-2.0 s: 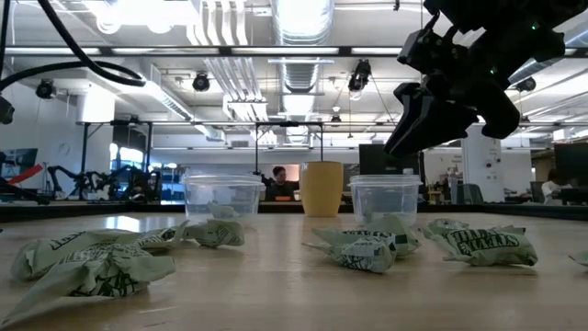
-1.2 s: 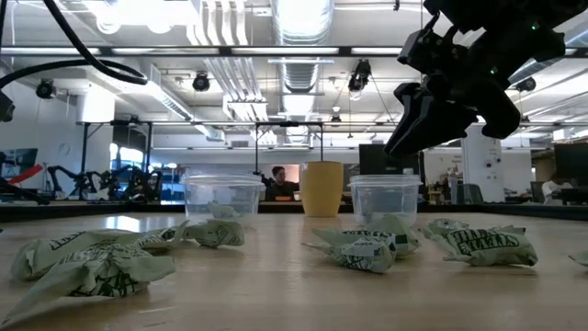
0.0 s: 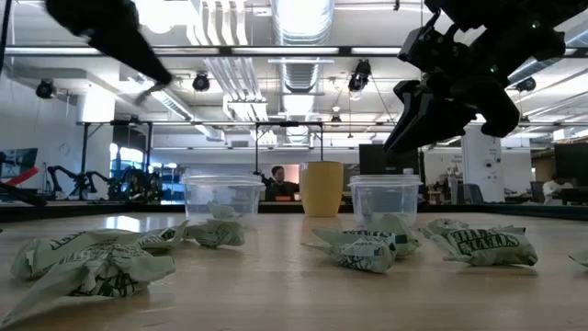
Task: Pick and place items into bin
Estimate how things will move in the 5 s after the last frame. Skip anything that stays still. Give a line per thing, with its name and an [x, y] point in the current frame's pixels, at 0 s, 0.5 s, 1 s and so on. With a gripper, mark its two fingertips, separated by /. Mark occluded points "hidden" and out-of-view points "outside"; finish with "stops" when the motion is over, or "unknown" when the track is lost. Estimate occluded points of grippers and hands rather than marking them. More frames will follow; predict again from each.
green paper-wrapped candy: [147, 94] [219, 133] [226, 169] [223, 177] [220, 191] [217, 205] stops
green paper-wrapped candy: [446, 228] [446, 228] [446, 228] [446, 228] [446, 228] [446, 228] [446, 228] [446, 228] [456, 231] [488, 230] [491, 229]
robot's left gripper: [174, 80]/[174, 80] [231, 126]/[231, 126] [236, 159]/[236, 160] [236, 159]/[237, 163] [231, 161]/[230, 161] [233, 137]/[232, 133] [225, 128]/[220, 126] stops
robot's right gripper: [391, 151]/[387, 149] [393, 132]/[389, 131] [394, 131]/[391, 130] [395, 131]/[391, 130] [393, 130]/[390, 129] [400, 129]/[395, 128] [458, 129]/[447, 131] [439, 197]/[431, 196] [463, 230]/[456, 228] [507, 192]/[498, 191] [514, 210]/[491, 204]

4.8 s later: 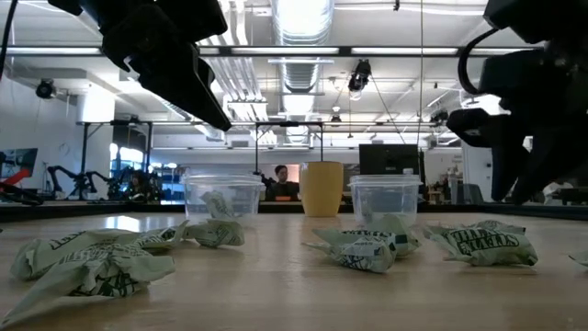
green paper-wrapped candy: [491, 229] [491, 229] [492, 229] [504, 226] [501, 209] [429, 143] [391, 150] [381, 163] [379, 212] stops
robot's left gripper: [225, 128]/[220, 126] [226, 127]/[221, 125] [226, 127]/[222, 125] [225, 127]/[221, 125] [224, 127]/[220, 126] [225, 127]/[220, 125] [225, 127]/[220, 125] [225, 127]/[220, 125] [215, 130]/[207, 125] [96, 132]/[79, 119] outside
robot's right gripper: [511, 204]/[497, 201] [511, 222]/[479, 212] [513, 235]/[482, 227] [517, 232]/[503, 229] [506, 218]/[501, 217] [424, 146]/[422, 145] [386, 155]/[385, 154] [382, 162]/[379, 160] [381, 146]/[376, 142] [388, 110]/[382, 108] [392, 113]/[385, 112]

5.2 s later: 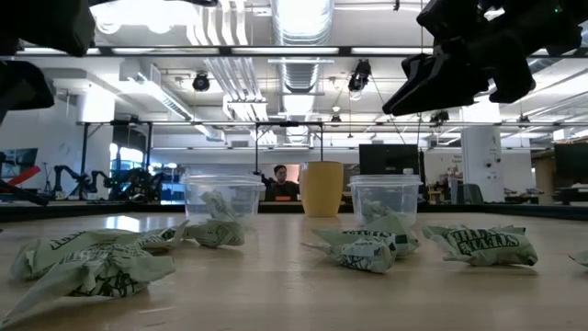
green paper-wrapped candy: hidden hidden hidden hidden hidden hidden [65, 180] [204, 129] [229, 138] [237, 142] [231, 170]
robot's left gripper: outside outside outside outside outside outside [39, 164]/[39, 164] [193, 130]/[193, 130] [213, 139]/[213, 140] [223, 143]/[223, 143] [223, 146]/[222, 149]

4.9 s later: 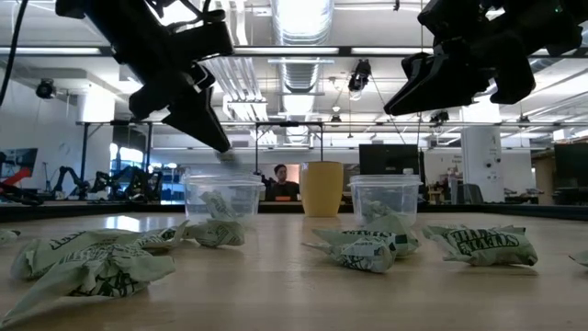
green paper-wrapped candy: [230, 160] [235, 211] stops
green paper-wrapped candy: [454, 235] [454, 235] [454, 235] [454, 235] [457, 234] [458, 232] [458, 230] [445, 180] [402, 136] [380, 142] [383, 181]
robot's left gripper: [223, 146]/[223, 148] [225, 137]/[224, 141] stops
robot's right gripper: [391, 113]/[386, 112] [405, 117]/[399, 118] [450, 126]/[439, 128] [455, 204]/[440, 204] [469, 237]/[441, 234] [461, 232]/[445, 231] [452, 230]/[451, 230] [440, 192]/[440, 192] [392, 124]/[392, 124] [389, 148]/[389, 148] [389, 153]/[388, 150]

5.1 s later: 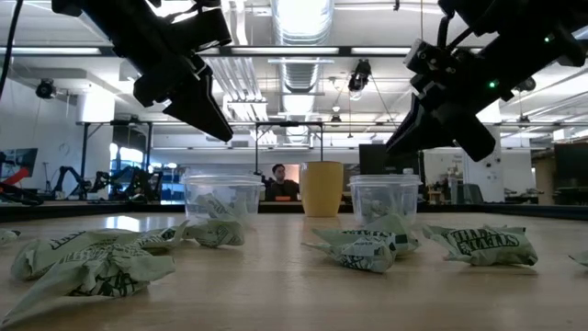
green paper-wrapped candy: [3, 237] [3, 237] [3, 237] [3, 237] [3, 237] [2, 234] [2, 230] [34, 202] [177, 138] [223, 137] [224, 184]
robot's left gripper: [227, 134]/[226, 137] [205, 149]/[201, 150] [113, 163]/[104, 161] outside outside outside outside outside [191, 131]/[191, 131] [221, 133]/[221, 133] [221, 138]/[220, 144]
robot's right gripper: [389, 152]/[388, 148] [388, 131]/[387, 126] [393, 129]/[392, 126] stops

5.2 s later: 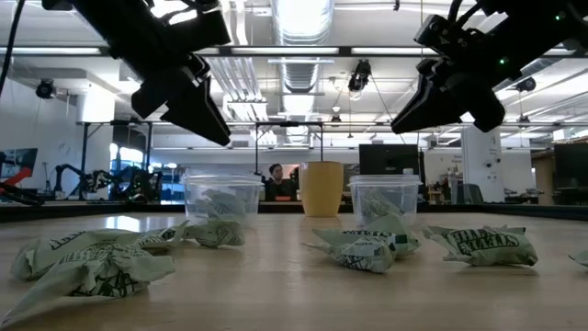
green paper-wrapped candy: [496, 238] [496, 238] [496, 238] [496, 238] [498, 239] [503, 237] [494, 219] [444, 166] [392, 131] [381, 164] [379, 199]
robot's right gripper: [394, 131]/[393, 129] [461, 132]/[450, 135] [483, 171]/[467, 173] [512, 209]/[470, 211] [513, 241]/[468, 239] [499, 242]/[476, 240] [474, 218]/[474, 218] [412, 141]/[412, 141] [371, 118]/[371, 118] [368, 147]/[368, 147] [369, 148]/[367, 144]

